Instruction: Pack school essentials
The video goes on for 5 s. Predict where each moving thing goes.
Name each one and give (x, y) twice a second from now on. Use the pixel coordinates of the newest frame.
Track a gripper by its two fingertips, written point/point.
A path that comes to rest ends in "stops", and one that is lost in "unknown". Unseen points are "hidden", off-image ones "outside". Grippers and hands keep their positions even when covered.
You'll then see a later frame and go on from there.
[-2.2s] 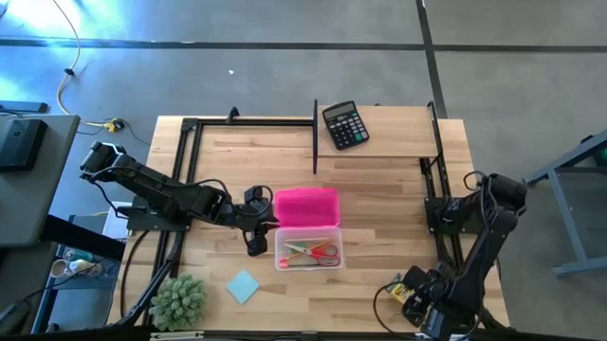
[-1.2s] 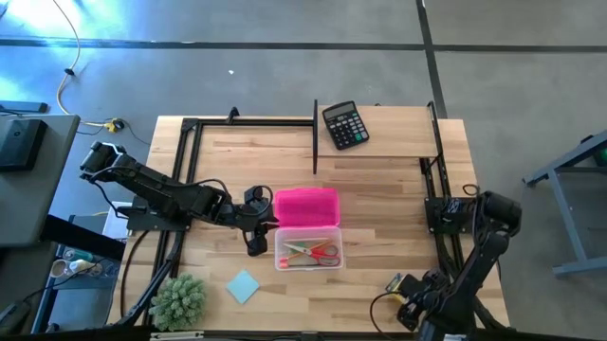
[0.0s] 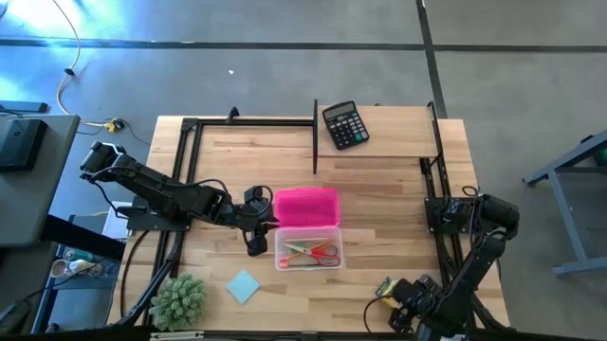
yellow crayon box: (394, 295) (358, 287) (331, 267) (324, 256) (321, 249) (318, 242) stops
robot's right gripper: (394, 309)/(405, 294) (360, 301)/(369, 285) (332, 282)/(338, 261) (325, 259)/(326, 239) (322, 254)/(321, 234) (322, 251)/(321, 232) (323, 254)/(322, 234) (322, 255)/(321, 230) (323, 246)/(323, 220) (331, 234)/(329, 208) (346, 216)/(351, 190)

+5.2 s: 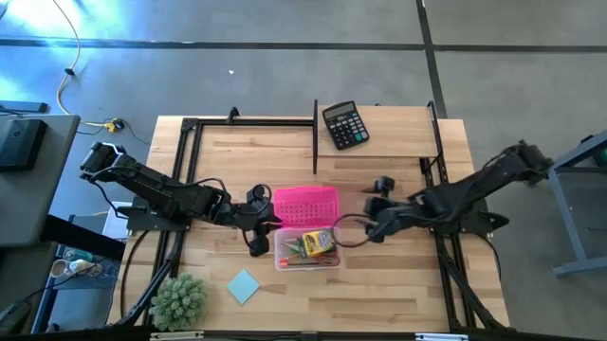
robot's left gripper: (282, 222)/(283, 226) (283, 222)/(283, 226) (281, 229)/(281, 233) (277, 239)/(277, 243) (272, 249)/(272, 253) (271, 249)/(271, 253) (265, 246)/(266, 249) (265, 241)/(266, 245) (258, 247)/(259, 250) (244, 262)/(249, 269) (238, 265)/(249, 281)
robot's right gripper: (354, 218)/(360, 192) (367, 217)/(373, 191) (370, 212)/(377, 187) (373, 208)/(383, 185) (373, 209)/(382, 186) (373, 210)/(382, 187) (373, 210)/(382, 187) (375, 224)/(378, 199) stops

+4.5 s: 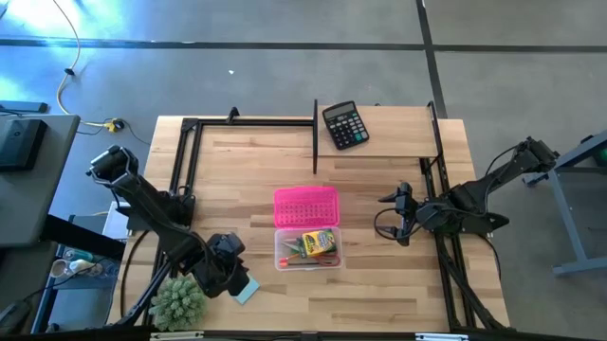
robot's left gripper: (244, 262)/(249, 269) (238, 265)/(249, 281) (237, 269)/(249, 286) (238, 272)/(250, 290) stops

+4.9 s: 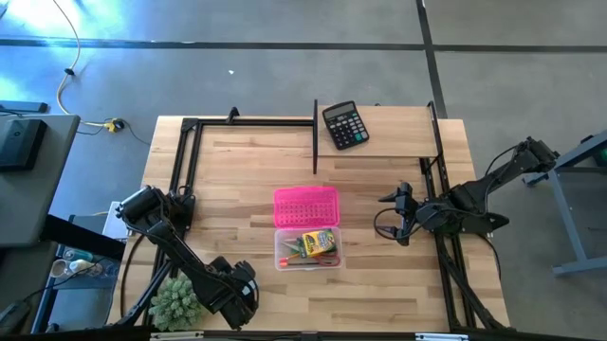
light blue sticky note pad: (243, 286) (243, 286) (243, 286) (243, 286) (243, 286) hidden hidden hidden hidden hidden (289, 246)
robot's left gripper: (234, 276)/(247, 294) (234, 275)/(247, 293) (232, 274)/(247, 295) (232, 274)/(247, 295) (234, 274)/(248, 295) (237, 276)/(248, 294) (238, 274)/(248, 291) (248, 264)/(257, 283) (268, 246)/(273, 267) (287, 237)/(289, 258) (287, 237)/(289, 258)

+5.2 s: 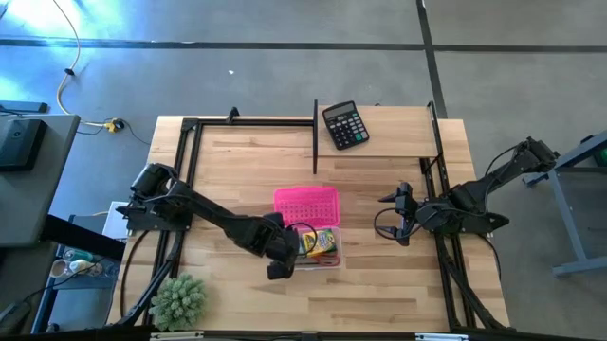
robot's left gripper: (285, 236)/(288, 258) (285, 232)/(288, 258) (275, 226)/(280, 252) (275, 232)/(277, 260) (279, 237)/(281, 262) (272, 231)/(277, 252) (274, 234)/(279, 253) (274, 239)/(279, 258) (275, 238)/(281, 257) (278, 239)/(283, 258) (281, 231)/(283, 251)
robot's right gripper: (375, 227)/(378, 202) (375, 226)/(378, 202) (375, 226)/(378, 202) (375, 226)/(378, 202) (375, 227)/(378, 202) (372, 220)/(377, 198) (369, 200)/(379, 181) (368, 192)/(380, 175) (367, 191)/(379, 174) (367, 191)/(379, 174) (363, 194)/(373, 178)

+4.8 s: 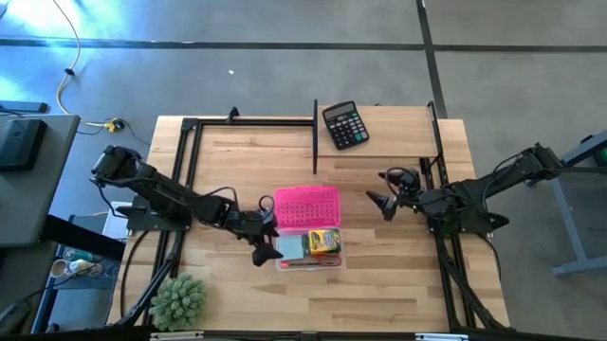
yellow crayon box: (323, 242) (323, 242) (323, 242) (323, 242) (323, 242) (323, 244) (322, 247) (321, 251) (321, 252) (320, 260) (318, 261)
light blue sticky note pad: (290, 247) (290, 247) (290, 247) (290, 247) (290, 247) (290, 249) (289, 252) (288, 255) (287, 257) (285, 261) (284, 263)
clear pencil case with pink lid: (308, 228) (308, 228) (308, 228) (308, 228) (308, 228) (308, 230) (307, 233) (307, 236) (306, 239) (305, 246) (303, 252)
robot's left gripper: (279, 237)/(283, 257) (277, 215)/(282, 236) (274, 206)/(280, 225) (267, 205)/(275, 224) (266, 206)/(273, 225) (269, 206)/(276, 224) (269, 205)/(276, 222) (274, 206)/(280, 223) (275, 203)/(280, 221) (273, 197)/(276, 215) (270, 193)/(273, 211)
robot's right gripper: (366, 190)/(378, 174) (354, 200)/(364, 183) (348, 203)/(360, 185) (341, 192)/(350, 179) (338, 194)/(350, 186) (327, 197)/(339, 191) (314, 202)/(326, 194) (312, 208)/(321, 198) (312, 216)/(318, 204) (315, 225)/(318, 211) (312, 233)/(314, 218)

